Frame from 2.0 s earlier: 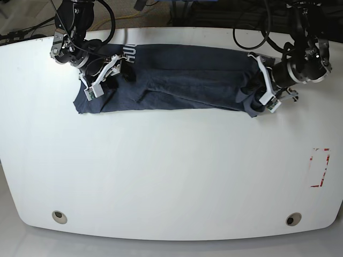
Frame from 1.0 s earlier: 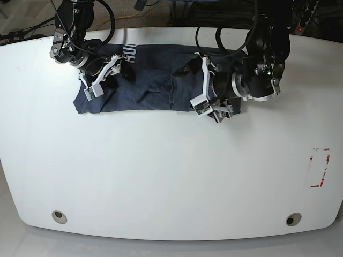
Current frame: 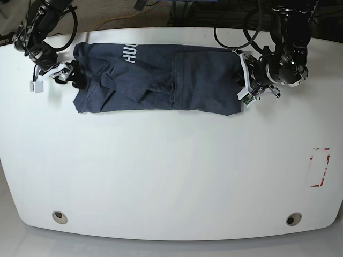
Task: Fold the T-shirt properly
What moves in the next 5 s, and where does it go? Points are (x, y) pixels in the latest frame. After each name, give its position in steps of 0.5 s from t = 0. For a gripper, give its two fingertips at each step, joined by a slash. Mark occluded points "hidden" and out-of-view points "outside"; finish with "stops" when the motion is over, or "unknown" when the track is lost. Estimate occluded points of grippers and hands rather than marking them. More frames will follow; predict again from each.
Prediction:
dark blue T-shirt with white lettering: (158, 79) (158, 83) (158, 86) (162, 89) (173, 92) (161, 95) (174, 93) (181, 91) stops
robot's left gripper: (238, 86)/(234, 82) (240, 87)/(236, 83) (238, 86)/(234, 82) (218, 81)/(216, 80) (217, 81)/(216, 80) (217, 80)/(216, 79) (217, 80)/(216, 79) (218, 82)/(212, 76) (225, 87)/(218, 82) (232, 90)/(224, 85) (240, 97)/(232, 91)
robot's right gripper: (82, 88)/(66, 83) (118, 83)/(102, 80) (99, 93)/(97, 93) (129, 97)/(127, 98) (165, 102)/(163, 104) (132, 111)/(130, 112) (164, 105)/(162, 106) (185, 101)/(167, 112) (177, 101)/(159, 111) (158, 90)/(139, 100) (193, 80)/(176, 92)

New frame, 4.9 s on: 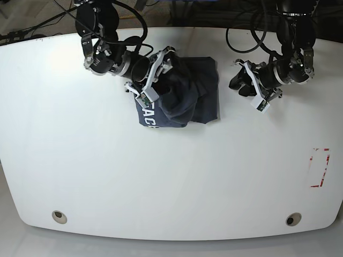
dark blue T-shirt with white lettering: (178, 92) (178, 90) (178, 89) (178, 89) (178, 89) (178, 89) (179, 89) (180, 92) (181, 94) (181, 94) (184, 100)
robot's left gripper: (239, 95)/(231, 89) (265, 104)/(257, 98) (270, 104)/(261, 97) (272, 102)/(264, 95) (276, 106)/(268, 99) (280, 115)/(271, 109) (272, 110)/(263, 104) (272, 110)/(264, 104) (247, 106)/(239, 99) (204, 95)/(197, 86) (214, 96)/(207, 88)
robot's right gripper: (182, 80)/(165, 91) (225, 99)/(207, 112) (194, 91)/(177, 106) (209, 118)/(196, 128) (188, 123)/(174, 134) (183, 61)/(171, 74) (196, 43)/(186, 57) (218, 73)/(209, 88) (166, 121)/(152, 133) (143, 125)/(138, 129) (139, 117)/(133, 121)

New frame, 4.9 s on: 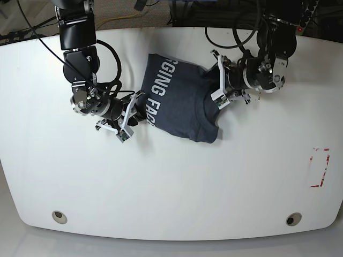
dark blue T-shirt with white lettering: (181, 98) (196, 107) (219, 110) (215, 109) (220, 111) (312, 109) (329, 101) (342, 95) stops
robot's left gripper: (209, 89)/(203, 80) (234, 125)/(227, 116) (234, 132)/(228, 122) (223, 122)/(208, 109) (231, 113)/(216, 103) (318, 106)/(303, 101) outside/(342, 91) outside (277, 134)/(258, 129) (256, 75)/(235, 69) (253, 6)/outside
robot's right gripper: (139, 120)/(134, 124) (153, 100)/(148, 105) (192, 82)/(187, 87) (162, 101)/(156, 106) (141, 111)/(135, 115) (138, 118)/(132, 123) (140, 113)/(134, 117) (140, 121)/(133, 125) (113, 125)/(106, 127) (98, 74)/(91, 75) (99, 7)/(93, 8)

